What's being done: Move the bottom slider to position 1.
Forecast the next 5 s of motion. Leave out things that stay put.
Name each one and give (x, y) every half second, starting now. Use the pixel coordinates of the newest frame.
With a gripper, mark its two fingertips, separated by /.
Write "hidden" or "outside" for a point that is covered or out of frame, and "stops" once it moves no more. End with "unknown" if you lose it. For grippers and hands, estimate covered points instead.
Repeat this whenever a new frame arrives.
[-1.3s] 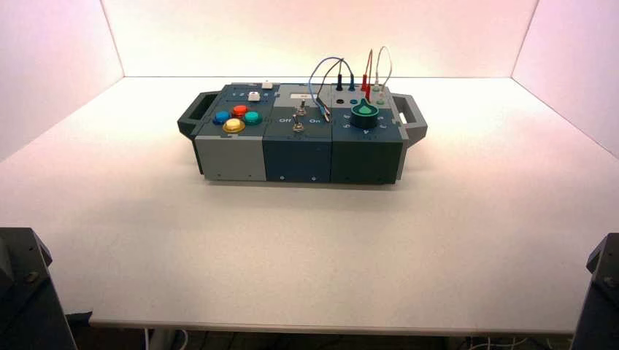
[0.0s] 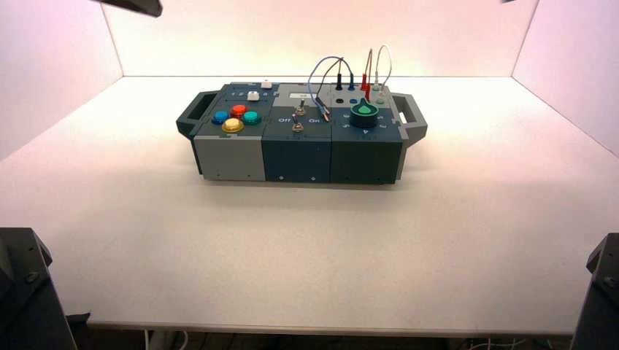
white slider knob: (253, 96) (253, 96) (253, 96) (253, 96) (253, 96) (246, 96) (234, 96) (229, 96) stops
robot's left gripper: (143, 9)/(144, 9) (198, 28)/(198, 28) (235, 80)/(235, 80) (258, 81)/(259, 81) (266, 90)/(266, 90) (263, 96)/(263, 96) (247, 97)/(247, 97) (237, 98)/(237, 98) (231, 81)/(231, 81) (227, 77)/(228, 77) (220, 78)/(221, 78)
robot's right gripper: outside (454, 20)/(454, 20) (453, 22)/(453, 22) (453, 24)/(453, 24) stops

